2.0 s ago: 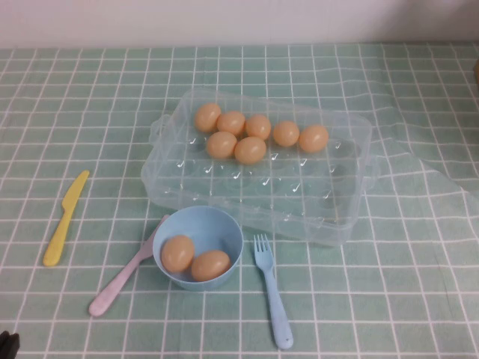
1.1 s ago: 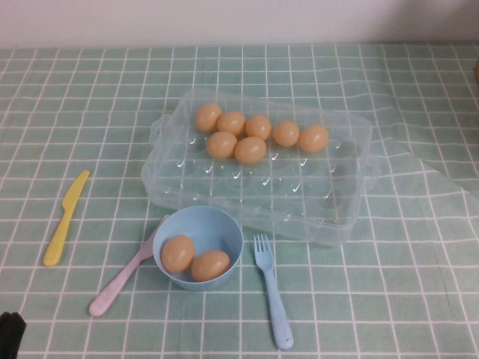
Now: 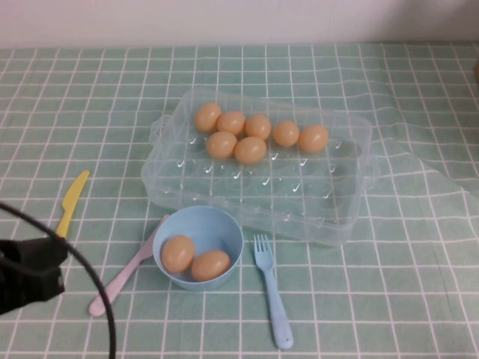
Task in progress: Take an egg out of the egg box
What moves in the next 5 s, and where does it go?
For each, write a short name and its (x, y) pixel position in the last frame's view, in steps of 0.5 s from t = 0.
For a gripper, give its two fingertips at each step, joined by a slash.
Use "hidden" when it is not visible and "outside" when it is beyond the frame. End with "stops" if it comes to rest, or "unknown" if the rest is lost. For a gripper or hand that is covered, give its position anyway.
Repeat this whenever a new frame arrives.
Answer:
brown egg: (222, 144) (222, 144) (222, 144) (222, 144) (222, 144) (222, 144) (224, 144) (228, 146) (234, 149) stops
clear plastic egg box: (260, 166) (260, 166) (260, 166) (260, 166) (260, 166) (260, 166) (260, 166) (265, 168) (272, 173) stops
robot's left gripper: (57, 254)/(57, 254) (100, 157)/(100, 157) (183, 133)/(183, 133) (210, 143)/(210, 143) (205, 122)/(229, 143) (211, 133)/(228, 160) (213, 138)/(230, 164) (214, 142)/(227, 162) (220, 149)/(228, 161) (216, 142)/(234, 169) (221, 118)/(242, 145)

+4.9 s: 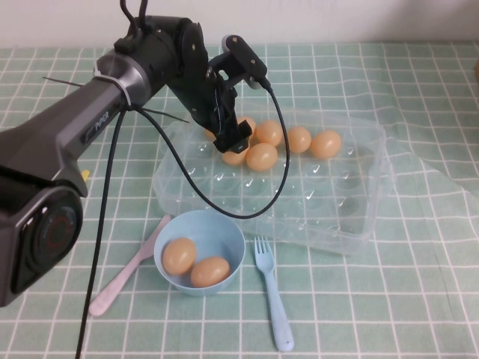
brown egg: (235, 152) (235, 152) (236, 151) (235, 151) (235, 152) (220, 168) (195, 194) (182, 216) (207, 221) (213, 231) (210, 238)
robot's left gripper: (220, 119)/(241, 146) (222, 119)/(245, 145) (224, 127)/(247, 152) (227, 130)/(246, 151) (230, 140)/(242, 153) (222, 121)/(236, 134) (204, 96)/(224, 112) (178, 199)/(184, 223) (206, 209)/(202, 232) (215, 218)/(208, 240) (217, 215)/(210, 244)

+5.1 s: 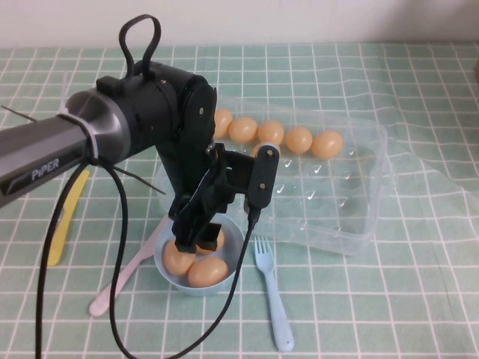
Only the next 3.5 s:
robot's left gripper: (216, 213)/(209, 243) (193, 155)/(194, 157) (135, 182)/(135, 182) (119, 221)/(119, 221) (40, 212)/(40, 212) outside outside (0, 350)/(1, 350)

